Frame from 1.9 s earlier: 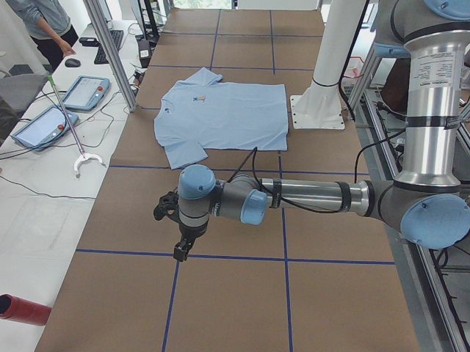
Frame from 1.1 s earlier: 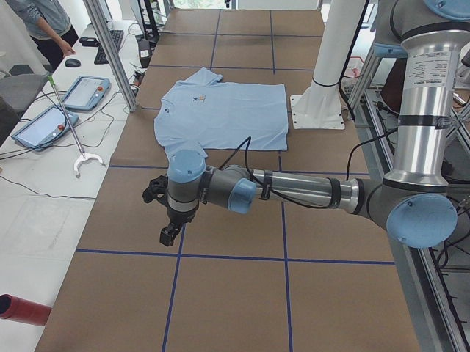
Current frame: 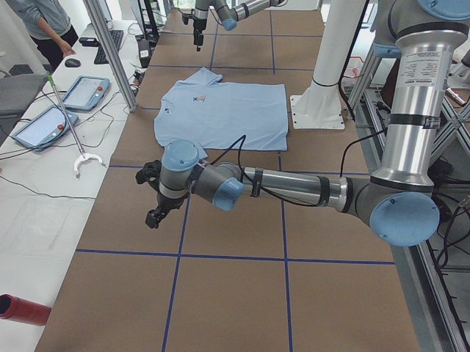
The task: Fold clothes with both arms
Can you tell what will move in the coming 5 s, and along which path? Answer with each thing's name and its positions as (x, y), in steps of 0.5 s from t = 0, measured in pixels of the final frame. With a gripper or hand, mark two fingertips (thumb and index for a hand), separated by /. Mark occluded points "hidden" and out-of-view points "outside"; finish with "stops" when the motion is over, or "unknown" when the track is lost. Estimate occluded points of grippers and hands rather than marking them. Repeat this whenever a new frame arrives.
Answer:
robot's left gripper: (156, 225)/(176, 208) (156, 220)/(175, 202) (156, 219)/(175, 201) (156, 217)/(175, 199) (155, 216)/(175, 199) (158, 212)/(177, 195) (158, 211)/(178, 194) (158, 212)/(178, 194) (158, 208)/(177, 191) (159, 195)/(174, 177) (173, 172)/(180, 154)
robot's right gripper: (199, 54)/(196, 48) (203, 65)/(200, 59) (204, 70)/(202, 63) (205, 72)/(203, 65) (205, 72)/(203, 68) (204, 71)/(204, 71) (202, 73)/(202, 73) (200, 85)/(200, 85) (184, 94)/(184, 93) (187, 92)/(187, 85) (203, 76)/(204, 67)

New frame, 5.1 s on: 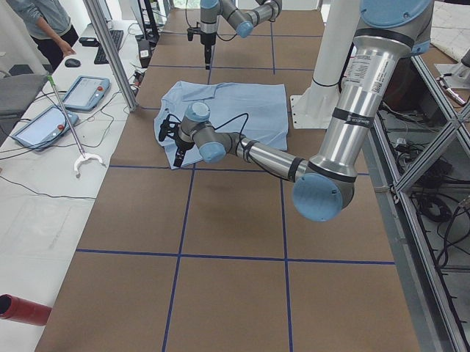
human hand on the left: (72, 50)/(75, 54) (72, 50)/(75, 54) (72, 50)/(76, 55) (73, 54)/(77, 58) (74, 57)/(78, 62) stops
human hand on the right: outside outside outside outside (117, 15)/(125, 14) (116, 15)/(123, 14) (113, 16)/(120, 14) (105, 18)/(111, 17) (97, 21)/(103, 20) (93, 22)/(98, 21) (93, 22)/(98, 21)
robot's left gripper: (175, 167)/(180, 150) (175, 165)/(177, 149) (172, 170)/(174, 155) (172, 170)/(174, 156) (173, 172)/(175, 160) (172, 171)/(174, 161) (172, 164)/(172, 164) (176, 145)/(176, 145) (188, 118)/(188, 118) (181, 119)/(181, 115) (187, 120)/(185, 106)

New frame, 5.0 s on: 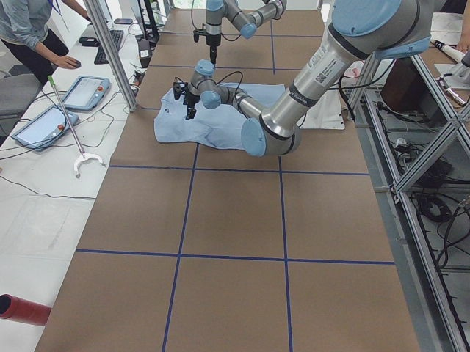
robot's left gripper: (187, 119)/(185, 106) (202, 132)/(202, 118) (224, 135)/(224, 119) (232, 131)/(232, 116) (232, 131)/(232, 115) (232, 129)/(232, 113) (232, 129)/(232, 113) (232, 130)/(232, 114) (233, 131)/(233, 116) (253, 139)/(250, 124) (275, 147)/(270, 133)
robot's right gripper: (213, 71)/(213, 63) (228, 72)/(228, 65) (257, 81)/(258, 74) (276, 88)/(277, 80) (281, 89)/(282, 81) (282, 90)/(283, 82) (283, 88)/(283, 86) (283, 88)/(283, 87) (284, 87)/(284, 87) (281, 85)/(281, 85) (280, 83)/(280, 83)

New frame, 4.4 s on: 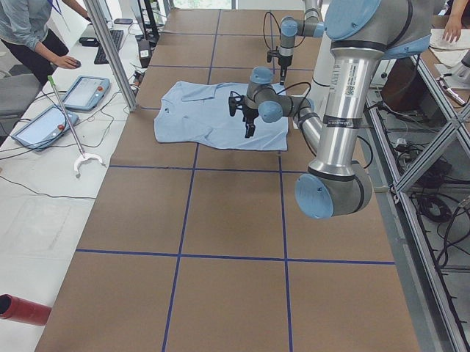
light blue T-shirt: (222, 116) (222, 116) (222, 116) (222, 116) (222, 116) (222, 116) (224, 116) (228, 115) (242, 112) (249, 110) (244, 113)
human hand on the left: (76, 59)/(80, 65) (76, 59)/(80, 65) (76, 59)/(80, 65) (76, 59)/(80, 65) (76, 59)/(80, 65) (76, 59)/(80, 65) (74, 59)/(78, 64) (72, 57)/(74, 63) (75, 33)/(77, 38) (75, 17)/(78, 21) (69, 18)/(71, 24)
human hand on the right: (93, 22)/(98, 21) (93, 22)/(98, 21) (93, 22)/(98, 21) (93, 22)/(98, 21) (93, 22)/(98, 21) (93, 22)/(98, 21) (92, 22)/(98, 22) (92, 23)/(98, 23) (87, 18)/(92, 18) (81, 16)/(87, 16) (78, 20)/(83, 20)
robot's left gripper: (249, 138)/(247, 123) (273, 146)/(268, 132) (283, 152)/(277, 141) (286, 153)/(280, 143) (285, 153)/(281, 146) (284, 149)/(283, 148) (286, 146)/(286, 145) (295, 140)/(295, 140) (307, 128)/(307, 128) (317, 120)/(317, 119) (303, 117)/(302, 117)
robot's right gripper: (282, 86)/(282, 85) (280, 83)/(280, 83) (280, 83)/(280, 83) (280, 83)/(280, 83) (280, 83)/(280, 83) (279, 83)/(279, 83) (279, 82)/(279, 82) (283, 74)/(283, 74) (294, 64)/(294, 64) (298, 58)/(298, 58) (279, 65)/(279, 65)

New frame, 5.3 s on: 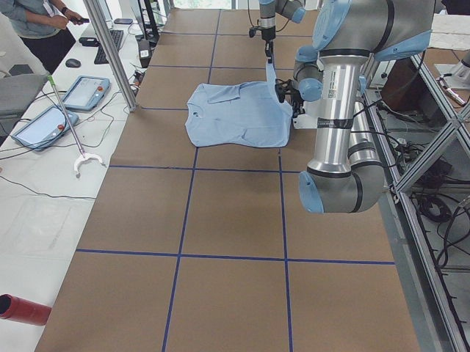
light blue T-shirt: (241, 114) (234, 115) (229, 115) (226, 115) (222, 115) stops
human hand on the left: (66, 19)/(67, 25) (61, 28)/(62, 34) (59, 30)/(60, 35) (60, 17)/(62, 21) (61, 3)/(64, 7) (64, 1)/(66, 5) (66, 1)/(68, 5) (68, 1)/(70, 5) (69, 1)/(72, 5) (69, 2)/(71, 7) (68, 4)/(70, 10)
human hand on the right: (76, 22)/(81, 21) (83, 31)/(90, 29) (88, 37)/(95, 34) outside outside outside outside outside outside outside outside
robot's left gripper: (291, 118)/(291, 117) (265, 116)/(264, 116) (238, 124)/(238, 123) (225, 127)/(225, 127) (213, 132)/(212, 132) (208, 133)/(208, 132) (203, 132)/(203, 132) (203, 134)/(200, 127) (205, 127)/(200, 114) (214, 122)/(208, 109) (217, 122)/(211, 109)
robot's right gripper: (268, 63)/(268, 63) (248, 64)/(248, 63) (230, 66)/(231, 66) (214, 67)/(214, 67) (204, 68)/(204, 68) (200, 70)/(200, 70) (200, 71)/(200, 71) (201, 74)/(203, 71) (207, 73)/(212, 68) (234, 77)/(236, 71) (243, 83)/(244, 77)

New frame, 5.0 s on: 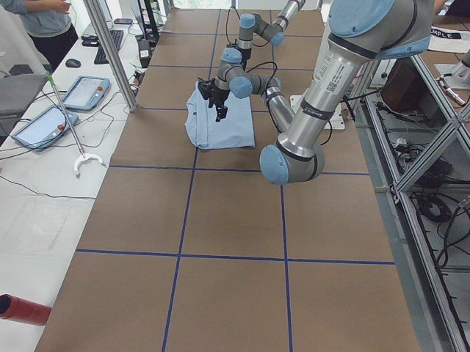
light blue T-shirt: (221, 117) (221, 117) (221, 117) (221, 117) (226, 113) (240, 105) (253, 98) (256, 96) stops
human hand on the left: (68, 4)/(70, 10) (68, 4)/(69, 10) (67, 4)/(68, 10) (66, 4)/(67, 10) (65, 4)/(66, 10) (65, 4)/(66, 10) (65, 4)/(66, 10) (65, 5)/(66, 11) (66, 19)/(66, 25) (67, 46)/(65, 52) (74, 57)/(77, 63)
robot's left gripper: (217, 122)/(211, 109) (217, 122)/(211, 109) (217, 122)/(211, 109) (218, 122)/(211, 109) (218, 121)/(212, 109) (220, 122)/(214, 109) (221, 122)/(215, 109) (224, 120)/(218, 108) (250, 122)/(242, 110) (275, 127)/(265, 118) (274, 128)/(265, 119)
robot's right gripper: (243, 83)/(244, 77) (243, 85)/(244, 80) (243, 86)/(244, 81) (244, 84)/(244, 83) (247, 81)/(247, 81) (267, 73)/(267, 73) (290, 71)/(290, 71) (298, 72)/(297, 69) (273, 65)/(274, 60) (257, 57)/(259, 55) (255, 57)/(257, 55)

